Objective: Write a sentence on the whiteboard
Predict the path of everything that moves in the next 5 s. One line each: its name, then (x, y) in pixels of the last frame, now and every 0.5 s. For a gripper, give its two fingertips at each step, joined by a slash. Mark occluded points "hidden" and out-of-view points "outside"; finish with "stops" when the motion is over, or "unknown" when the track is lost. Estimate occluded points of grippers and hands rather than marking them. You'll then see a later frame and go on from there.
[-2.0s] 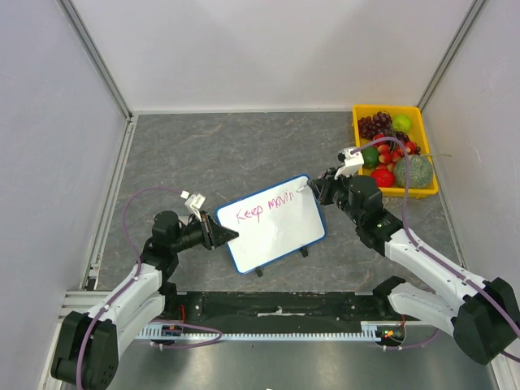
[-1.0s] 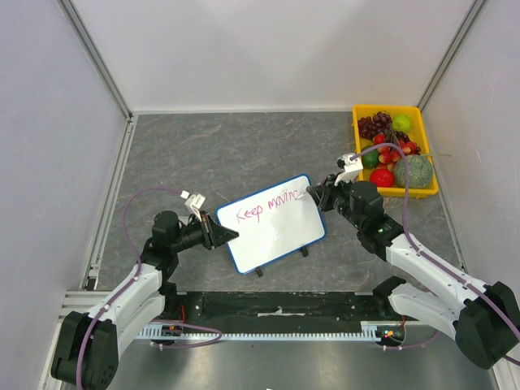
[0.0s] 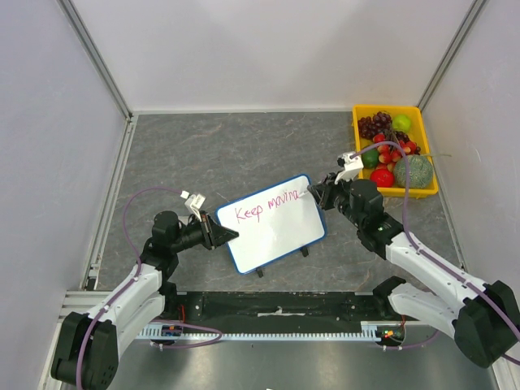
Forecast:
magenta whiteboard marker: (316, 188) (315, 194) (311, 196) (318, 188) (318, 190) (314, 194) (298, 205) (281, 217) (271, 222) (267, 222) (267, 224)
robot's right gripper: (311, 186)/(313, 185) (310, 193)/(312, 193) (305, 195)/(307, 194) (311, 187)/(312, 187) (311, 189)/(312, 188) (311, 191)/(313, 191) (295, 203)/(297, 202) (268, 220)/(270, 219) (260, 224)/(262, 222) stops

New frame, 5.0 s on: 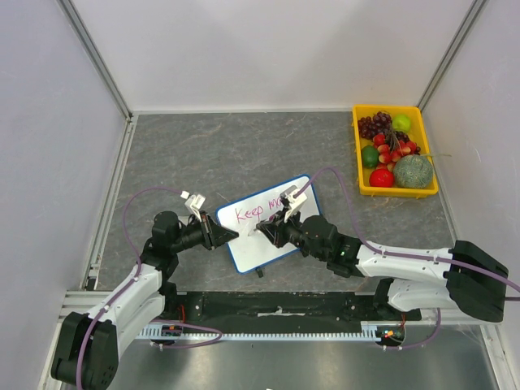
robot's right gripper: (259, 223)/(260, 222) (259, 226)/(260, 225) (261, 224)/(263, 223) (262, 218)/(263, 217) (262, 223)/(264, 221) (264, 225)/(265, 224) (266, 222)/(267, 221) (266, 219)/(268, 218) (264, 218)/(266, 217) (264, 223)/(265, 222) (264, 233)/(266, 232)

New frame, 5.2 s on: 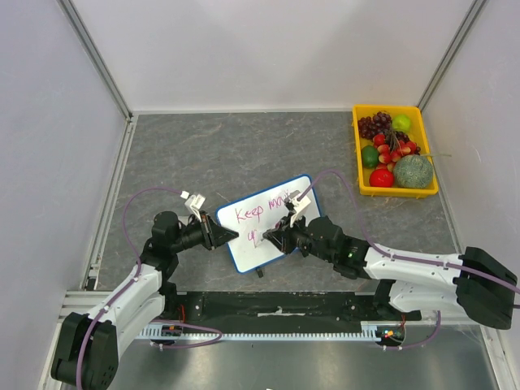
magenta whiteboard marker: (272, 230) (272, 221) (271, 218) (273, 218) (275, 221) (274, 222) (274, 220) (277, 217) stops
robot's right gripper: (265, 232)/(267, 231) (266, 215)/(267, 214) (265, 216)/(267, 215) (267, 216)/(269, 215) (269, 220)/(271, 219) (264, 224)/(266, 223) (270, 214)/(272, 213) (271, 216)/(273, 215) (271, 216)/(273, 215) (274, 220)/(275, 219) (274, 220)/(275, 219)

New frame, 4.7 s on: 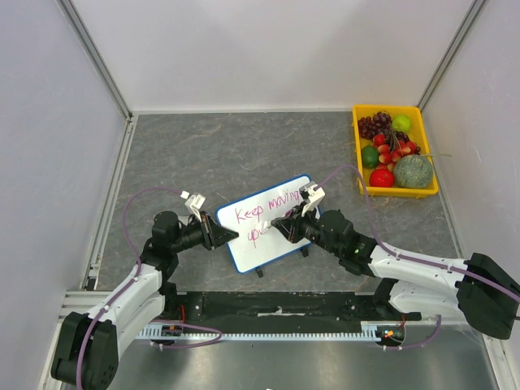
magenta whiteboard marker: (279, 220) (279, 217) (279, 215) (281, 218) (283, 218) (284, 213) (287, 209) (288, 211) (287, 213) (287, 216) (288, 217)
robot's right gripper: (274, 220)/(275, 219) (274, 219)/(275, 218) (274, 214)/(276, 213) (275, 218)/(276, 217) (278, 220)/(279, 219) (278, 212)/(279, 211) (280, 210)/(281, 209) (283, 210)/(285, 209) (283, 212)/(284, 211) (281, 217)/(282, 216) (284, 218)/(285, 217)

